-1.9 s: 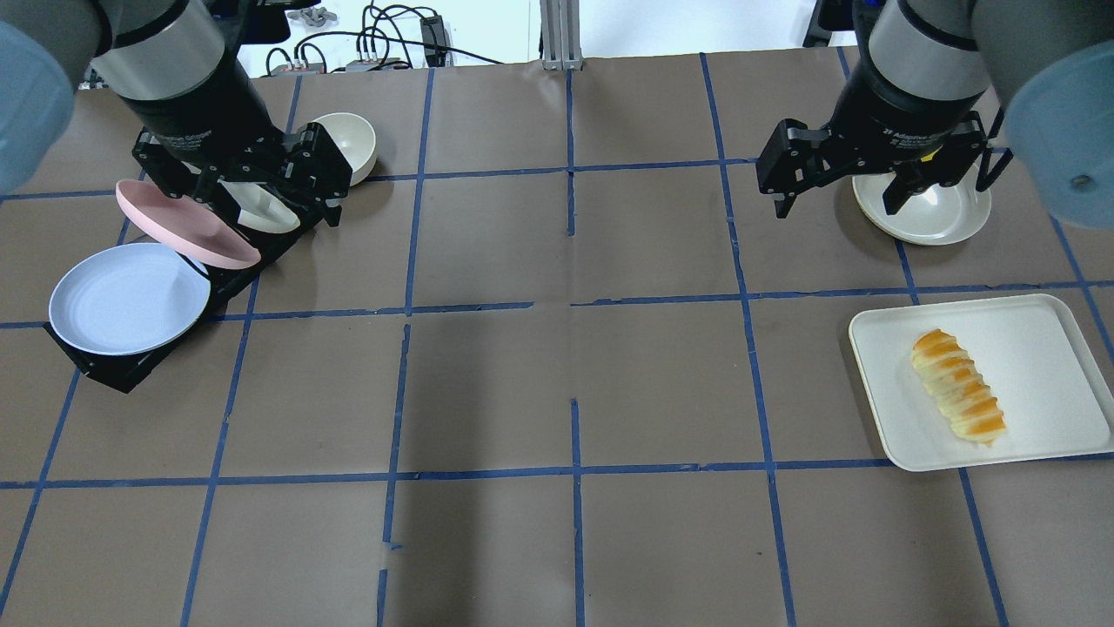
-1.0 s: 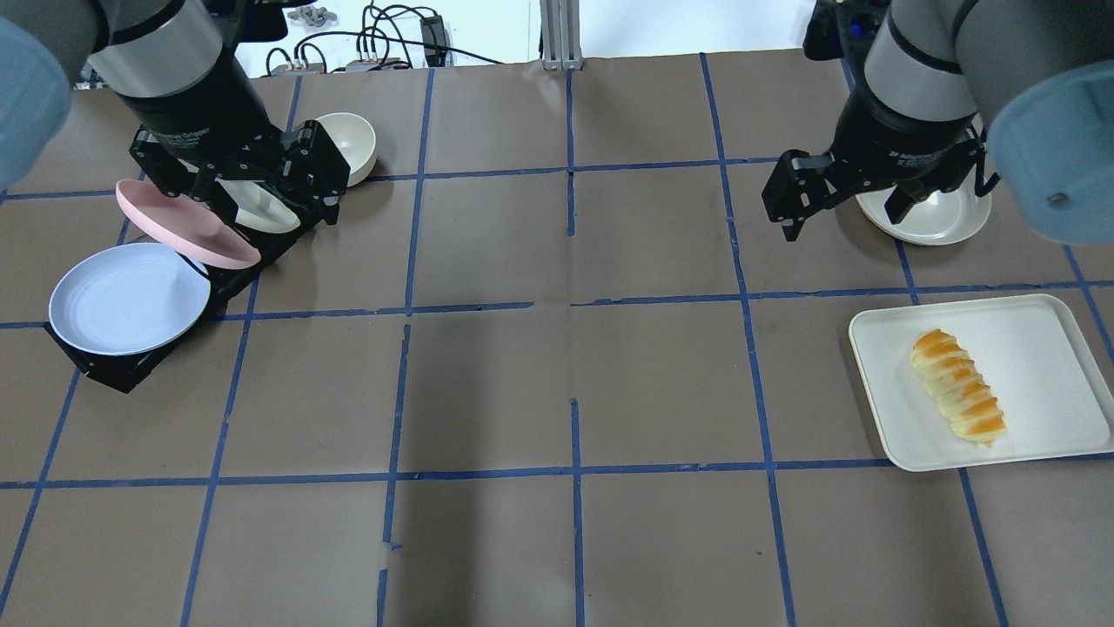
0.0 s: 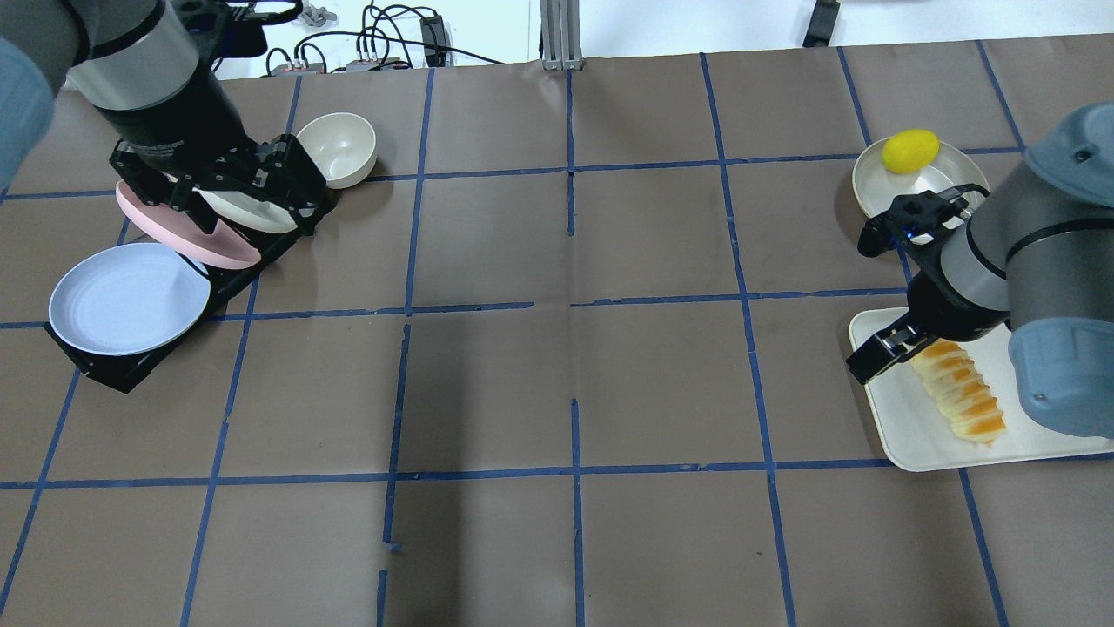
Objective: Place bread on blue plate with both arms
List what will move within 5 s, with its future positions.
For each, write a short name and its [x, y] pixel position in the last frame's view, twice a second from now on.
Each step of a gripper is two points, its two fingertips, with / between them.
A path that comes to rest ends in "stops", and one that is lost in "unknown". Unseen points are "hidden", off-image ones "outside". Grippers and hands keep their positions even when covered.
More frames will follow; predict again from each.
golden bread loaf: [957, 385] [957, 385] [957, 385] [957, 385] [957, 385] [957, 385] [956, 385] [957, 384] [956, 382] [959, 375] [1007, 315]
robot's left gripper: [215, 228]/[305, 228] [59, 245]/[143, 243] outside/[33, 274] outside/[33, 282] [1, 268]/[52, 274] [42, 269]/[84, 273] [61, 274]/[100, 277] [67, 270]/[103, 274] [84, 274]/[99, 276] [93, 275]/[96, 276] [83, 271]/[86, 271]
robot's right gripper: [858, 373]/[920, 338] [904, 399]/[966, 372] [948, 372]/[1013, 340] [956, 386]/[1011, 356] [943, 410]/[992, 384] [947, 413]/[995, 388] [944, 415]/[988, 393] [941, 400]/[987, 380] [947, 389]/[978, 377] [958, 379]/[964, 378] [1008, 317]/[1013, 315]

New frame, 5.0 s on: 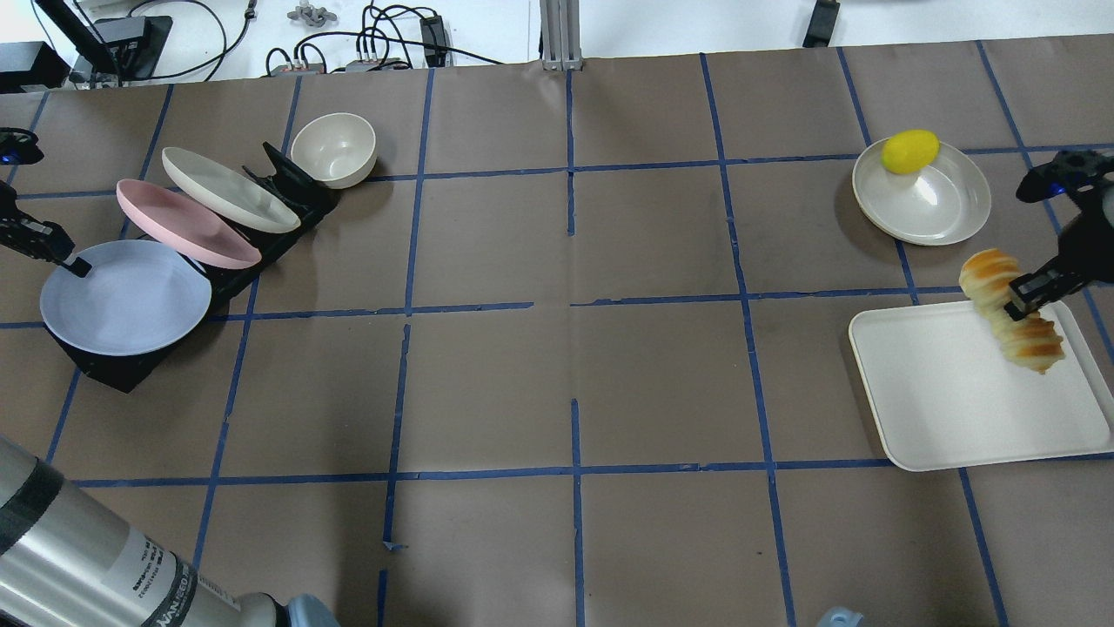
blue plate: [125, 296] [83, 296] [74, 302] [132, 319] [221, 333] [322, 328] [423, 323] [501, 323] [530, 332] [549, 330] [561, 332]
golden bread loaf: [1011, 310] [1084, 262] [983, 232] [869, 237] [789, 252] [783, 258] [778, 263] [773, 268] [761, 272] [745, 270] [700, 273]
robot's left gripper: [80, 270]/[83, 270] [31, 267]/[34, 267] [11, 270]/[14, 270] [56, 295]/[59, 295] [179, 298]/[182, 298] [296, 277]/[299, 277] [387, 288]/[390, 288] [449, 294]/[452, 295] [478, 307]/[481, 308] [496, 304]/[499, 305] [507, 305]/[514, 305]
robot's right gripper: [1015, 312]/[1020, 310] [1098, 264]/[1105, 262] [1002, 225]/[1011, 223] [836, 243]/[844, 242] [785, 251]/[793, 250] [779, 258]/[787, 257] [775, 264]/[783, 262] [769, 268]/[777, 267] [759, 271]/[767, 270] [743, 268]/[750, 267] [697, 264]/[703, 263]

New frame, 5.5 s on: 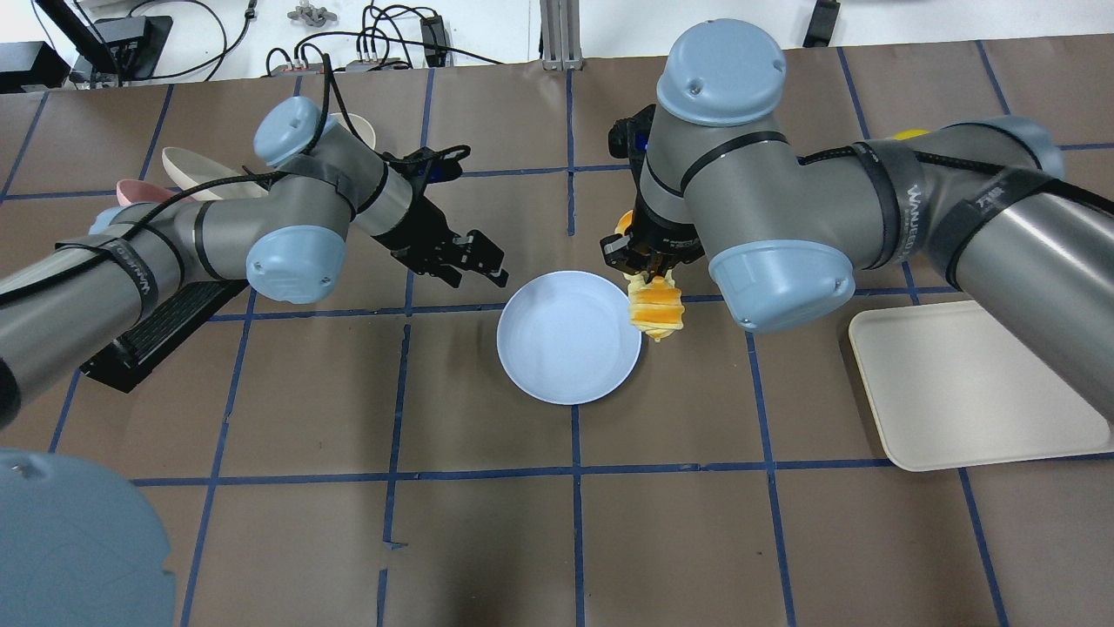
golden bread loaf: [649, 279] [618, 292] [586, 306] [588, 317] [604, 328] stops
robot's left gripper: [462, 283]/[501, 282] [332, 262]/[391, 259] [221, 257]/[295, 261] [208, 263]/[284, 267] [170, 265]/[252, 267] [211, 260]/[296, 258] [227, 252]/[313, 250] stops
robot's right gripper: [648, 275]/[654, 274] [602, 287]/[608, 286] [578, 301]/[592, 298] [558, 311]/[573, 307] [542, 320]/[590, 307] [537, 320]/[602, 304] [561, 262]/[633, 248] [630, 162]/[709, 156] [696, 141]/[780, 137] [729, 192]/[824, 188] [737, 218]/[835, 214]

